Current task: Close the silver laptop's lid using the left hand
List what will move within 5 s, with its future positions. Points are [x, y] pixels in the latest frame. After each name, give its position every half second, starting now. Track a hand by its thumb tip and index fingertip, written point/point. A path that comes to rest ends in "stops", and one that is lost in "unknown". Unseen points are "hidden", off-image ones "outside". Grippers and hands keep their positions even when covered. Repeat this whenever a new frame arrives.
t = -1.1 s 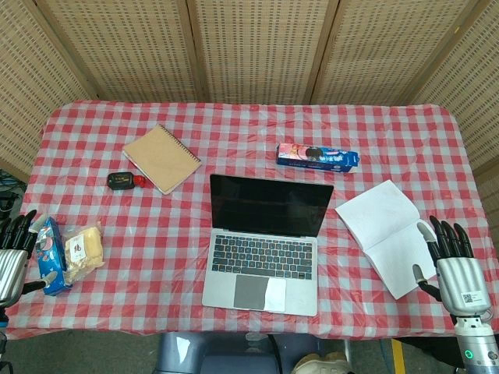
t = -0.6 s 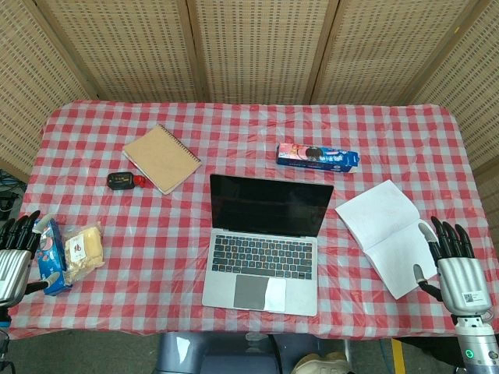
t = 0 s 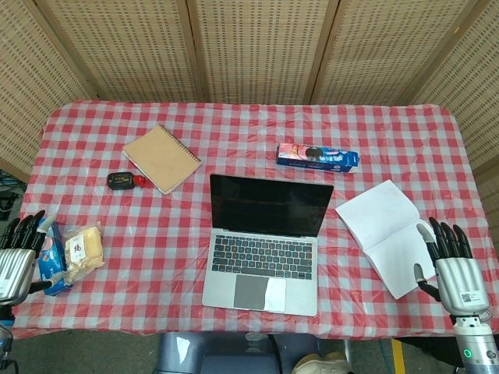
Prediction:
silver laptop: [266, 244] [266, 244] [266, 244] [266, 244] [266, 244] [266, 244] [266, 247] [264, 258] [262, 270] stops
left robot hand: [64, 273]/[55, 214] [93, 236]/[106, 192] [144, 200]/[169, 170] [203, 176]/[230, 156] [242, 173]/[266, 159] [269, 180]/[288, 172] [275, 182]/[285, 185] [278, 195]/[286, 207] [269, 221]/[277, 235] [253, 248]/[262, 263] [242, 269]/[249, 284]
right robot hand: [417, 265]/[418, 225] [421, 260]/[424, 221] [428, 256]/[433, 218] [437, 254]/[443, 215] [441, 253]/[448, 214] [444, 252]/[452, 213] [446, 252]/[454, 213] [443, 253]/[450, 214] [439, 254]/[446, 216] stops

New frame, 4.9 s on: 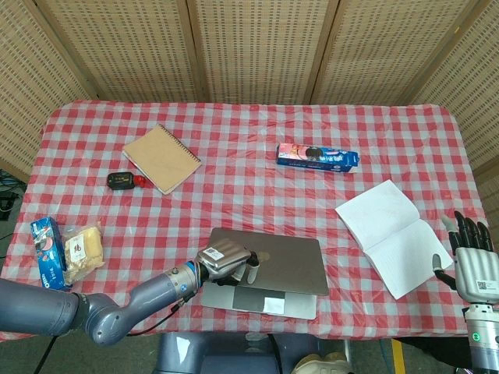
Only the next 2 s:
left robot hand: [243, 266]/[250, 282] [235, 277]/[242, 293] [234, 282]/[239, 297] [234, 284]/[242, 297] [212, 258]/[235, 224]

